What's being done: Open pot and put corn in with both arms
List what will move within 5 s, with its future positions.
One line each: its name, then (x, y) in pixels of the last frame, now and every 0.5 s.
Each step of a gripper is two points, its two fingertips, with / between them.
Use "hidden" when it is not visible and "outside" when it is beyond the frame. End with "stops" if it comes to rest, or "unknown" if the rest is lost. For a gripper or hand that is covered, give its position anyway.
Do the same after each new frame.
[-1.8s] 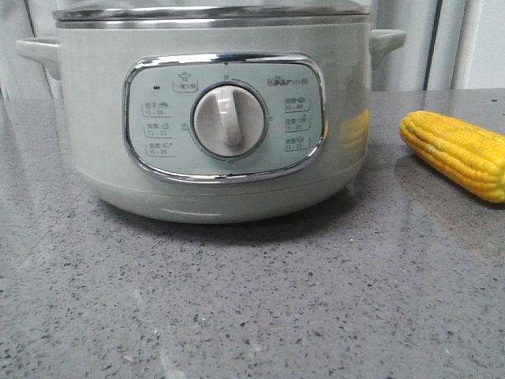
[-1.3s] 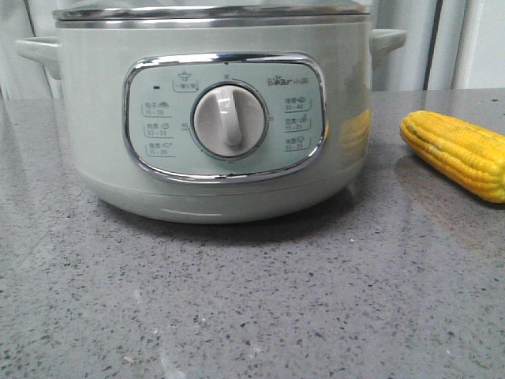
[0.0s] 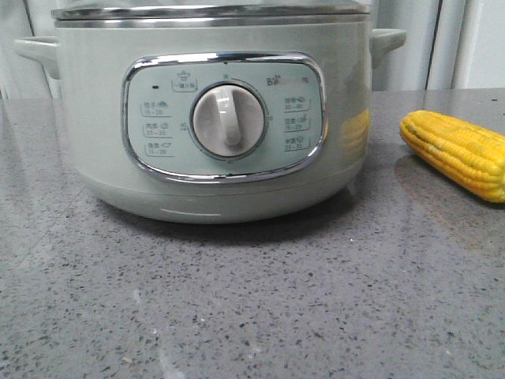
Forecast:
right gripper: outside outside outside outside outside outside outside (475, 126)/(503, 122) (469, 152)/(503, 140) (485, 168)/(503, 151) outside

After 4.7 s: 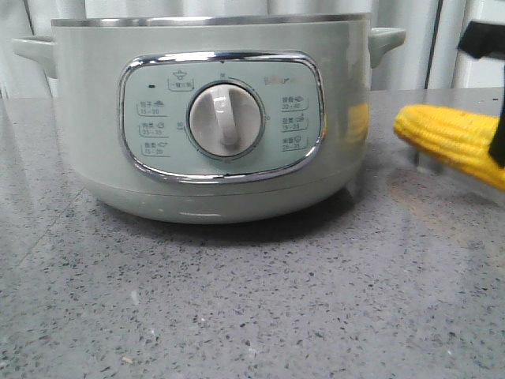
glass pot lid: hidden hidden hidden (12, 152) (13, 165) (15, 179) (16, 189) stops

